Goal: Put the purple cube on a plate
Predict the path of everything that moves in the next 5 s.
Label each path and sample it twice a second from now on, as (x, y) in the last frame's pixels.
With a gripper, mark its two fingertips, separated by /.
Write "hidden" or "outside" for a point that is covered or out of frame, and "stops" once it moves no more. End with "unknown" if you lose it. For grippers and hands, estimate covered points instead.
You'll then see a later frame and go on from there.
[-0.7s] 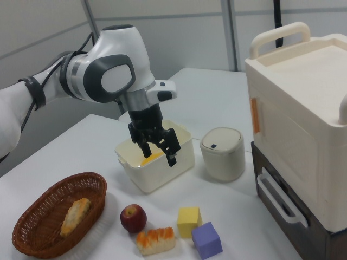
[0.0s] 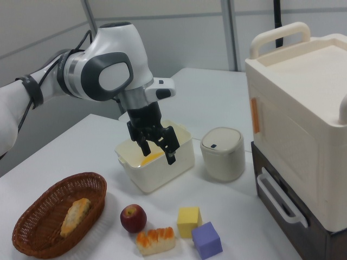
gripper: (172, 162)/(149, 155) (172, 162)/(149, 155) (172, 162)/(149, 155) (175, 162)/(151, 157) (193, 184)/(163, 181) (214, 212)/(180, 212) (222, 235)/(189, 237) (225, 236)/(194, 239) (215, 236)/(198, 238) (219, 240)/(200, 241) outside

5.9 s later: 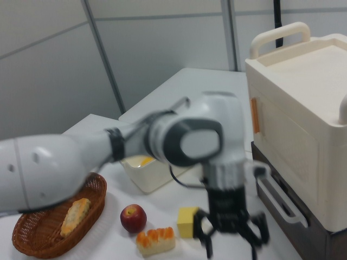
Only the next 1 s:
gripper: outside/(213, 259) (220, 201)/(185, 201) (202, 181)/(170, 176)

